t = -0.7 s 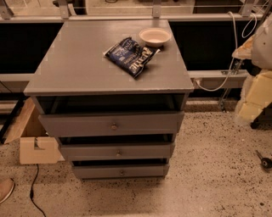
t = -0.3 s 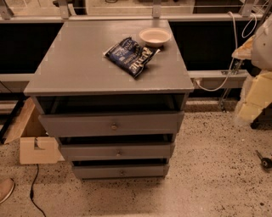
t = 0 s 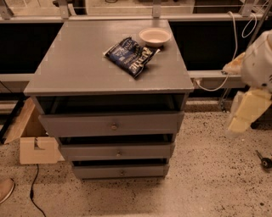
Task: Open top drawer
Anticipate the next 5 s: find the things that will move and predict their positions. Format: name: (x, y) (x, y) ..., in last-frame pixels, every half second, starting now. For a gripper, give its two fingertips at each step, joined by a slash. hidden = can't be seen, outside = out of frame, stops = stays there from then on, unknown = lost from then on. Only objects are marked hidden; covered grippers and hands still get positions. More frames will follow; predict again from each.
gripper with yellow padded fingers: (224, 70)/(230, 135) (198, 97)/(203, 157) (182, 106)/(186, 161) (171, 106)/(175, 158) (160, 106)/(163, 154) (155, 104)/(157, 147) (150, 103)/(153, 144) (150, 107)/(149, 135) (150, 109)/(149, 128) (151, 109)/(150, 131) (150, 104)/(153, 140)

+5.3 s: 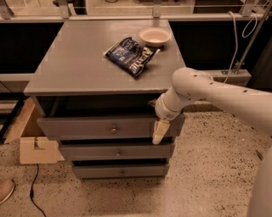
gray wooden drawer with knob: (112, 118) (112, 119) (112, 121) (111, 123) (111, 123) (111, 124) (111, 124) (111, 124) (111, 125) (110, 134) (110, 137)
gripper with yellow padded fingers: (148, 103)/(156, 143) (152, 111)/(156, 141) (154, 117)/(155, 137) (154, 122)/(156, 134) (154, 122)/(156, 134) (154, 122)/(158, 143) (154, 121)/(160, 152) (158, 118)/(164, 157) (160, 123)/(162, 155) (163, 141)/(166, 159) (165, 146)/(167, 159)

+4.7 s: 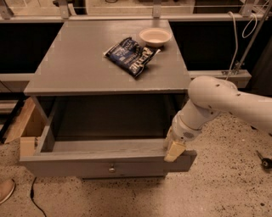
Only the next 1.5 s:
gripper with yellow padded fingers: (164, 147)/(167, 160) (166, 145)/(168, 158) (167, 143)/(168, 156) (167, 142)/(168, 154)

